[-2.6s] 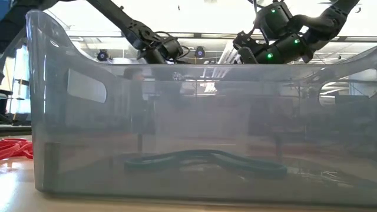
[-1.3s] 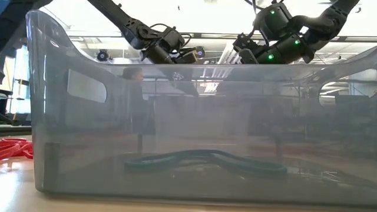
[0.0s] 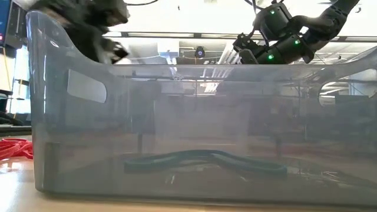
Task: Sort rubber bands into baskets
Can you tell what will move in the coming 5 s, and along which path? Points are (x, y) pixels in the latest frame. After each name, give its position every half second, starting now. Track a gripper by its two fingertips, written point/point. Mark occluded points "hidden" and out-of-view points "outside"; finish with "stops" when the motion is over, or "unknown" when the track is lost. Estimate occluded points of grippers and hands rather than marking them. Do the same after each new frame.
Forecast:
robot's left gripper: (105, 65)/(105, 65) outside outside outside outside outside outside outside outside (68, 77)/(68, 77) (156, 80)/(156, 80)

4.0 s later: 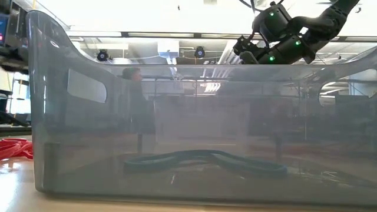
robot's left gripper: outside (68, 77)/(68, 77) (156, 80)/(156, 80) (179, 82)/(179, 82) (195, 95)/(195, 95) (198, 98)/(199, 98) (212, 89)/(212, 89) (219, 81)/(219, 81) (207, 72)/(207, 72) (187, 66)/(187, 66) (169, 77)/(169, 77)
robot's right gripper: (219, 92)/(219, 92) (219, 92)/(219, 92) (219, 92)/(219, 92) (219, 92)/(219, 92) (219, 92)/(219, 92) (219, 92)/(219, 92) (220, 94)/(220, 94) (232, 83)/(232, 83) (232, 82)/(232, 82) (240, 91)/(240, 91) (255, 104)/(260, 105)

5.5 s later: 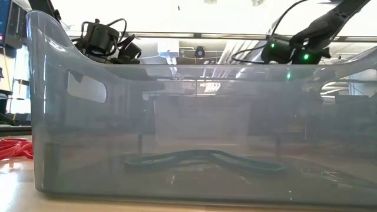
robot's right gripper: (272, 120)/(279, 120) (268, 135)/(275, 136) (266, 133)/(267, 133) (262, 129)/(264, 129) (262, 130)/(273, 130) (264, 136)/(268, 136) (244, 111)/(244, 111) (252, 122)/(259, 122) (256, 137)/(262, 136) (248, 125)/(248, 125) (250, 123)/(254, 122)

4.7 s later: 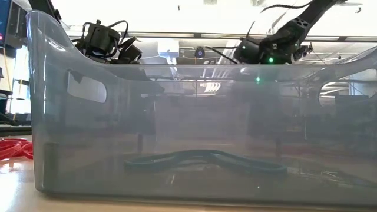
robot's right gripper: (242, 117)/(242, 117) (249, 124)/(256, 123) (253, 134)/(260, 134) (251, 129)/(251, 129) (233, 110)/(233, 110) (223, 97)/(223, 97) (209, 94)/(209, 94) (203, 104)/(205, 104) (202, 102)/(205, 102) (198, 88)/(198, 88) (242, 69)/(242, 69)

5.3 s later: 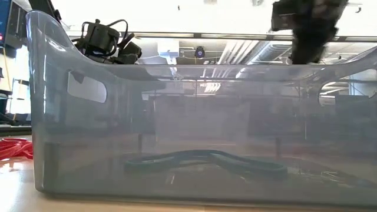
robot's right gripper: (292, 75)/(292, 75) (376, 103)/(370, 107) outside/(376, 133) outside (352, 95)/(352, 95) (259, 93)/(259, 93) (221, 99)/(221, 99) (217, 110)/(218, 110) (217, 110)/(220, 110) (215, 85)/(215, 85) (251, 89)/(252, 89)

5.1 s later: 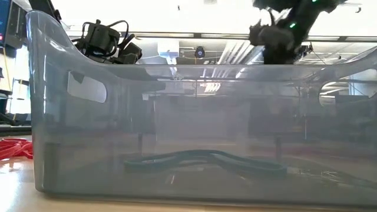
robot's right gripper: (259, 87)/(259, 87) (332, 90)/(333, 92) outside outside (350, 101)/(350, 101) (252, 83)/(252, 83) (232, 80)/(232, 80) (218, 86)/(218, 86) (211, 104)/(211, 104) (209, 96)/(213, 96) (217, 84)/(217, 84)

